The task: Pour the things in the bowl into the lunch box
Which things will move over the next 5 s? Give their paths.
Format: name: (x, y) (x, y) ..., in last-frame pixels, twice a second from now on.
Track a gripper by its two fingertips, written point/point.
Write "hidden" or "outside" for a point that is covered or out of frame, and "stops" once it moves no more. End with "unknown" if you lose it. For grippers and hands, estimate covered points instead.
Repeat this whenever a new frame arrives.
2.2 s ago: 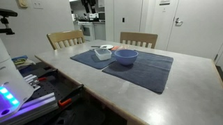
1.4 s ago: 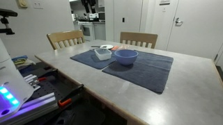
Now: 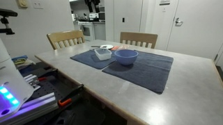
gripper: (98, 12)/(92, 12) (107, 8)/(99, 10) (116, 11)/(105, 12) (116, 11)/(106, 13) (119, 12)/(108, 13) (126, 20)/(115, 20) (127, 31)/(116, 29) (129, 32)/(117, 30) (138, 39)/(126, 36) (142, 50)/(129, 46) (140, 56)/(128, 52)

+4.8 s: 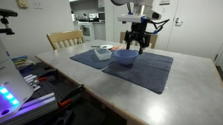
blue plastic bowl: (126, 57) (126, 57) (126, 57) (126, 57) (126, 57) (126, 57) (126, 57) (126, 57) (127, 56) (128, 53) (128, 50)
gripper: (140, 54)/(128, 50) (139, 59)/(128, 54) (138, 60)/(128, 54) (138, 63)/(129, 57) (141, 62)/(131, 56) (139, 62)/(133, 58) (134, 62)/(133, 61) (133, 61)/(133, 61) (136, 60)/(135, 60) (138, 56)/(137, 56) (137, 51)/(136, 51)

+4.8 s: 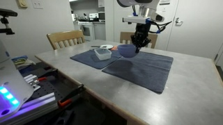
blue plastic bowl: (128, 51) (128, 49) (125, 49) (120, 44) (114, 40) (109, 39) (104, 41) (104, 41) (106, 38) (106, 37) (106, 35)
gripper: (137, 53)/(136, 53) (137, 51)/(136, 51) (134, 50)/(133, 50) (128, 43)/(128, 43) (122, 38)/(122, 38) (117, 36)/(117, 36) (111, 38)/(111, 38) (113, 38)/(112, 38) (115, 33)/(114, 34) (115, 32)/(114, 33) (115, 30)/(115, 31)

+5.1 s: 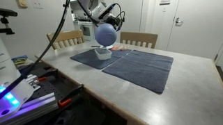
gripper: (115, 29)/(115, 30) (115, 27)/(114, 27) (116, 27)/(115, 27) (115, 26)/(115, 26) (114, 25)/(114, 26) (114, 25)/(114, 25) (114, 25)/(114, 25) (111, 26)/(111, 26) (110, 28)/(110, 28) (112, 29)/(112, 29) (113, 28)/(113, 28)

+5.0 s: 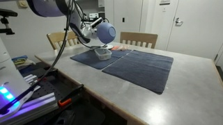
blue plastic bowl: (106, 33) (106, 31) (109, 31) (113, 32) (117, 32) (120, 34) (124, 36) (128, 40) (131, 43) (133, 49) (131, 52)
gripper: (113, 28)/(113, 28) (112, 26)/(112, 27) (112, 26)/(112, 26) (116, 24)/(116, 24) (124, 26)/(123, 27) (128, 28)/(127, 29) (128, 30)/(128, 30) (133, 34)/(132, 35) (138, 36)/(138, 36) (142, 42)/(142, 42) (141, 47)/(140, 48)

